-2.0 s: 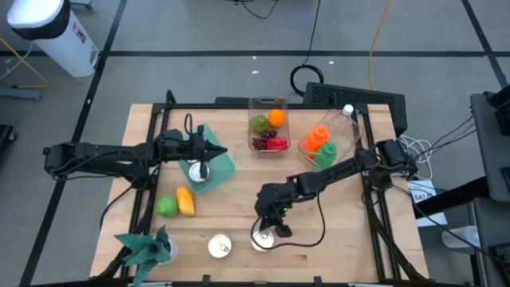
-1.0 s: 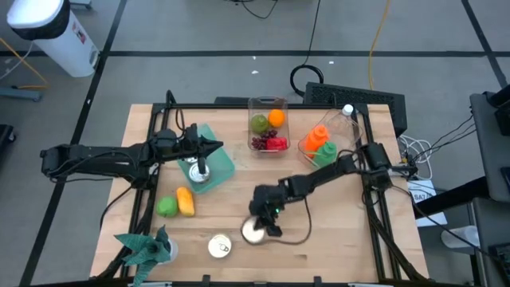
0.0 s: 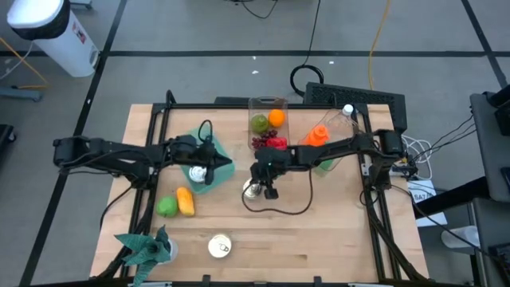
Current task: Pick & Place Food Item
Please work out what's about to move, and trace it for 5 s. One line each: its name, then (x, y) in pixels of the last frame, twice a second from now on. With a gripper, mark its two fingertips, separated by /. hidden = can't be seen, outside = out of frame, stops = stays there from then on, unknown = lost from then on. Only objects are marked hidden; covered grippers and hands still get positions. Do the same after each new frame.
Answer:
blue drink can: (252, 189) (253, 189) (253, 189) (258, 182) (261, 179) (260, 178) (259, 177) (257, 177) (256, 179) (255, 183) (257, 188)
robot's left gripper: (232, 161)/(232, 161) (233, 166)/(233, 166) (234, 178)/(234, 178) (244, 184)/(244, 186) (248, 175)/(247, 185) (250, 173)/(247, 186) (260, 168)/(257, 181) (260, 167)/(257, 179) (261, 172)/(257, 184) (262, 175)/(258, 187) (254, 169)/(251, 182)
robot's right gripper: (251, 184)/(251, 184) (260, 182)/(260, 182) (265, 183)/(265, 183) (271, 181)/(271, 181) (270, 180)/(270, 180) (264, 178)/(264, 178) (261, 176)/(261, 176) (260, 176)/(260, 176) (257, 181)/(257, 181) stops

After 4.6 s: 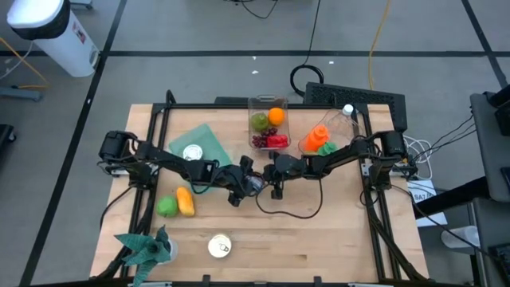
blue drink can: (255, 184) (257, 189) (259, 194) (261, 199) (260, 197) (259, 195) (258, 195) (256, 191) (252, 188) (250, 189) (230, 177)
robot's left gripper: (262, 175)/(258, 187) (252, 171)/(249, 185) (251, 184)/(246, 197) (251, 182)/(245, 194) (253, 180)/(246, 192) (255, 176)/(249, 189) (256, 181)/(248, 196) (258, 181)/(250, 196) (259, 182)/(251, 197) (256, 188)/(253, 196) (246, 167)/(245, 177)
robot's right gripper: (257, 180)/(257, 180) (257, 180)/(257, 180) (257, 179)/(257, 179) (272, 176)/(272, 176) (275, 208)/(275, 208) (269, 209)/(269, 209) (267, 209)/(267, 209) (266, 199)/(266, 199) (264, 190)/(264, 190) (264, 191)/(264, 191) (265, 194)/(265, 194)

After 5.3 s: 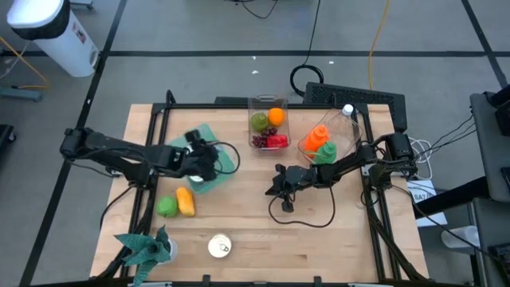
blue drink can: (201, 160) (196, 158) (195, 157) (195, 158) (195, 158) (194, 157) stops
robot's left gripper: (215, 143)/(218, 152) (194, 139)/(199, 147) (188, 141)/(192, 148) (190, 145)/(197, 160) (189, 146)/(196, 160) (195, 145)/(202, 157) (213, 163)/(213, 163) (214, 168)/(214, 168) (208, 163)/(208, 163) (208, 157)/(208, 157) (208, 159)/(208, 159)
robot's right gripper: (265, 194)/(265, 194) (265, 194)/(265, 194) (265, 194)/(265, 194) (265, 194)/(265, 194) (265, 194)/(265, 194) (265, 194)/(265, 194) (265, 194)/(265, 194) (266, 194)/(266, 194) (261, 193)/(261, 193) (272, 170)/(272, 170) (275, 166)/(275, 166)

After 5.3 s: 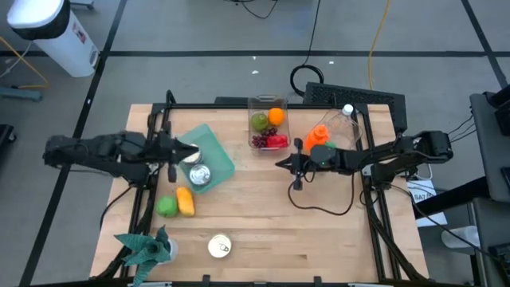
yellow mango: (185, 201) (185, 201) (185, 201) (185, 201) (186, 203) (186, 205) (187, 210) (200, 200) (204, 184) (222, 151) (260, 111)
robot's left gripper: (201, 149)/(201, 151) (187, 174)/(190, 181) (175, 190)/(191, 203) (178, 198)/(196, 208) (177, 203)/(195, 211) (181, 202)/(195, 209) (186, 209)/(195, 217) (218, 186)/(222, 198) (214, 181)/(206, 196) (219, 120)/(222, 136) (265, 110)/(270, 121)

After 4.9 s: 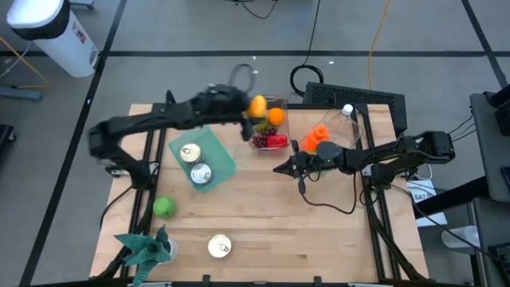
blue drink can: (220, 246) (220, 246) (220, 246) (220, 246) (220, 246) (220, 246) (221, 246) (230, 237) (238, 218) (245, 197) (245, 196)
yellow mango: (257, 109) (273, 119) stops
robot's left gripper: (259, 105)/(264, 117) (273, 119)/(279, 128) (263, 111)/(270, 126) (191, 113)/(198, 124) (195, 171)/(196, 171) (208, 231)/(208, 232) (221, 239)/(221, 239) (224, 237)/(224, 237) (242, 198)/(242, 198) (251, 190)/(250, 191) (235, 154)/(235, 154)

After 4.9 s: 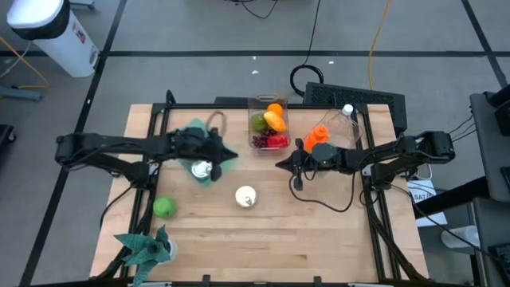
blue drink can: (245, 196) (245, 196) (245, 196) (246, 194) (247, 191) (247, 189) (248, 187) (253, 184) (253, 187) (254, 190) (255, 191)
robot's left gripper: (239, 157)/(239, 157) (233, 153)/(233, 153) (236, 162)/(236, 163) (237, 162)/(237, 163) (235, 178)/(234, 180) (231, 186)/(230, 189) (235, 186)/(233, 199) (244, 179)/(242, 191) (248, 177)/(244, 188) (255, 180)/(249, 193) (255, 181)/(248, 193)
robot's right gripper: (276, 165)/(276, 165) (272, 176)/(272, 176) (263, 184)/(263, 184) (252, 193)/(252, 193) (259, 187)/(259, 187) (266, 185)/(266, 185) (268, 185)/(268, 185) (270, 186)/(270, 186) (262, 182)/(262, 182) (257, 178)/(257, 178) (259, 179)/(259, 179)

